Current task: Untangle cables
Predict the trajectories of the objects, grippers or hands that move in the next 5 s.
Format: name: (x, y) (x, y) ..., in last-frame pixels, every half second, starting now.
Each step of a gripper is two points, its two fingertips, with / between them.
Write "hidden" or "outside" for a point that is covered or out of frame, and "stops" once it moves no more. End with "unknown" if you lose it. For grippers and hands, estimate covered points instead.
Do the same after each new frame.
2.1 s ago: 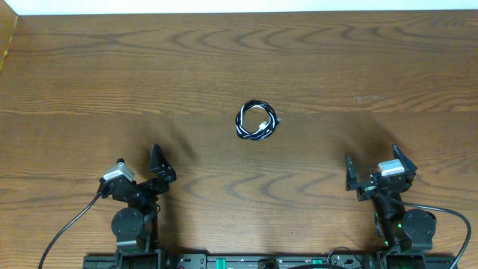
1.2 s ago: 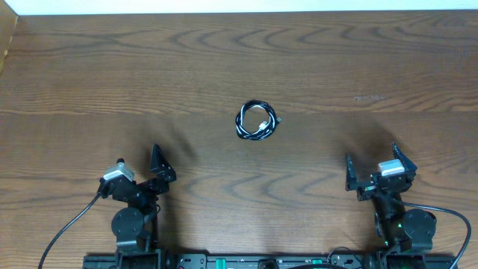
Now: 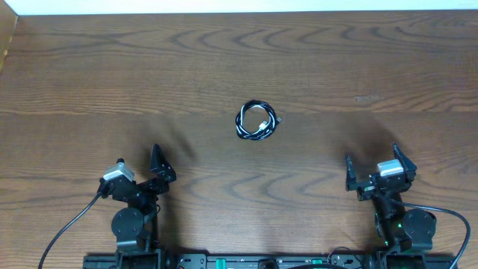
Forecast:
black cable: (257, 120) (257, 120) (257, 120) (257, 120) (257, 120) (257, 120) (263, 115) (276, 93) (282, 89) (287, 96) (290, 99)
white cable: (257, 121) (257, 121) (257, 121) (257, 121) (257, 121) (257, 121) (263, 117) (276, 96) (281, 91) (285, 98) (288, 101)
robot's left gripper: (123, 159)/(156, 147) (122, 146)/(159, 136) (153, 77)/(189, 75) (214, 85)/(247, 89) (235, 106)/(260, 113) (245, 103)/(254, 108) (248, 107)/(251, 109) (260, 71)/(262, 71) (271, 78)/(273, 78) (276, 82)/(277, 82) (267, 103)/(283, 104)
robot's right gripper: (347, 155)/(390, 145) (342, 155)/(383, 143) (329, 121)/(363, 101) (321, 100)/(349, 89) (328, 100)/(353, 92) (328, 99)/(352, 93) (328, 99)/(354, 93) (302, 85)/(315, 84) (295, 96)/(297, 97) (312, 105)/(312, 105) (308, 103)/(308, 103)

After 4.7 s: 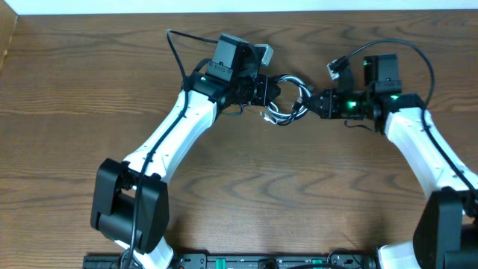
black cable: (289, 99) (291, 99) (295, 88) (280, 84) (272, 79) (269, 82) (274, 80) (273, 82) (270, 78) (267, 66) (279, 79)
white cable: (287, 101) (288, 102) (288, 93) (275, 89) (266, 84) (264, 87) (269, 86) (270, 87) (264, 84) (258, 70) (271, 80)
robot's left gripper: (273, 90)/(279, 91) (283, 99)/(284, 99) (300, 91)/(301, 91) (278, 81)/(279, 81) (273, 77)/(274, 78) (272, 81)/(273, 81) (283, 73)/(284, 73) (277, 70)/(278, 69) (279, 60)/(280, 59) (267, 53)/(268, 53) (288, 85)/(289, 85)
robot's right gripper: (307, 103)/(307, 103) (310, 104)/(310, 104) (310, 88)/(317, 89) (295, 86)/(306, 90) (287, 83)/(297, 89) (280, 89)/(288, 92) (291, 94)/(301, 98) (286, 84)/(288, 85) (278, 87)/(280, 89) (291, 90)/(298, 96) (290, 83)/(300, 81)

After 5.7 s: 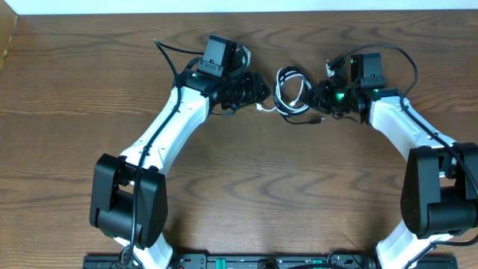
black cable: (294, 96) (293, 106) (297, 112) (297, 116) (295, 112) (285, 104) (272, 107) (283, 100) (271, 106) (262, 110) (261, 105)
white cable: (289, 94) (288, 105) (292, 109) (293, 113) (291, 109) (286, 101) (278, 104) (285, 92) (275, 97) (266, 100) (267, 98)
robot's left gripper: (255, 96)/(270, 92) (275, 89)/(288, 87) (276, 101)/(285, 101) (273, 109)/(282, 109) (278, 112)/(280, 112) (272, 67)/(273, 67) (236, 87)/(255, 82) (255, 79)/(275, 74) (277, 95)/(297, 95) (276, 94)/(277, 94) (272, 94)/(272, 93)
robot's right gripper: (303, 99)/(303, 99) (302, 109)/(303, 109) (306, 113)/(306, 113) (303, 114)/(303, 114) (306, 118)/(307, 118) (304, 115)/(304, 115) (296, 107)/(296, 107) (301, 101)/(301, 101) (296, 104)/(297, 104) (297, 104)/(320, 113) (287, 87)/(301, 85)

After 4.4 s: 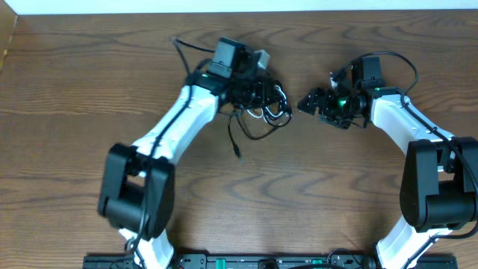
black cable: (262, 111) (259, 105) (269, 105) (276, 111) (275, 108) (285, 106) (286, 106) (287, 108) (289, 102) (272, 100) (288, 93)
white cable: (266, 101) (265, 99) (275, 93) (279, 97) (277, 102) (285, 104) (286, 105) (287, 106) (289, 100) (263, 96) (289, 86)
robot's left gripper: (278, 98)/(279, 98) (272, 94)/(273, 93) (268, 93)/(269, 93) (268, 94)/(269, 94) (276, 93)/(276, 93) (289, 91)/(290, 91) (287, 89)/(288, 89) (292, 92)/(293, 92) (276, 96)/(277, 96) (254, 85)/(255, 85) (283, 79)/(284, 79)
robot's right gripper: (299, 106)/(321, 117) (291, 85)/(305, 84) (295, 102)/(295, 102) (301, 109)/(306, 110) (301, 104)/(314, 103) (293, 96)/(309, 92) (290, 100)/(310, 92) (286, 105)/(306, 95) (302, 95)/(302, 95) (360, 84)/(373, 91) (301, 91)/(321, 90)

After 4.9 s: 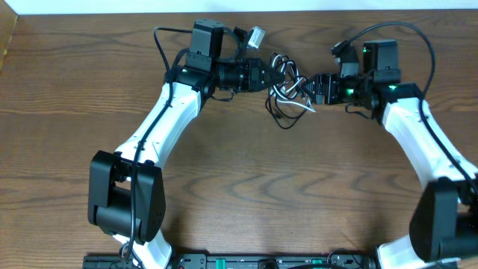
black cable: (287, 92) (291, 97) (296, 102) (300, 107) (299, 111) (298, 113) (300, 111) (302, 111) (301, 112) (294, 107) (277, 84)
white cable: (289, 84) (289, 94) (289, 104) (288, 114) (289, 116) (289, 117) (290, 114) (292, 114) (292, 117) (284, 113) (269, 87)
robot's left gripper: (283, 77)/(284, 77) (275, 75)/(275, 75) (272, 69)/(272, 69) (296, 84)/(297, 84) (281, 95)/(282, 95) (261, 95)/(271, 94) (273, 83)/(286, 85) (273, 84)/(283, 85) (272, 95)/(287, 95) (283, 79)/(284, 79) (274, 22)/(274, 20)
robot's right gripper: (304, 85)/(325, 83) (321, 109)/(333, 113) (331, 76)/(349, 79) (294, 81)/(304, 80) (314, 102)/(314, 102) (304, 96)/(305, 96) (303, 92)/(304, 92) (308, 91)/(308, 92) (308, 93)/(309, 93) (325, 100)/(335, 105) (281, 77)/(294, 72)

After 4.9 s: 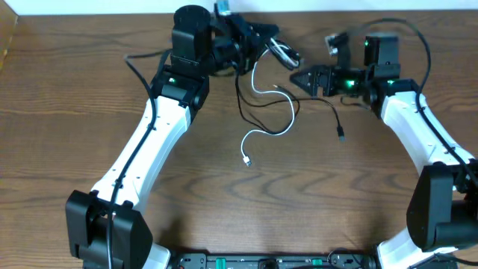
black cable: (279, 86) (270, 75) (261, 65) (261, 62) (278, 77) (282, 114) (276, 143) (277, 145) (275, 142) (254, 116) (239, 100)
white cable: (270, 89) (265, 78) (260, 68) (258, 64) (267, 72) (269, 103) (275, 128) (294, 124) (294, 124) (272, 130) (240, 138)
robot's left gripper: (276, 30)/(277, 29) (270, 0)/outside outside outside outside (210, 81)/(211, 80) (202, 110)/(222, 108) (269, 120)/(289, 125) (282, 127)/(283, 127) (252, 48)/(254, 48) outside
robot's right gripper: (292, 78)/(308, 77) (243, 82)/(249, 73) (269, 73)/(274, 64) (228, 82)/(233, 67) (266, 108)/(266, 108) (296, 108)/(296, 108) (292, 110)/(316, 107) (335, 90)/(362, 101) (335, 94)/(361, 104) (315, 76)/(328, 67) (300, 78)/(316, 70)

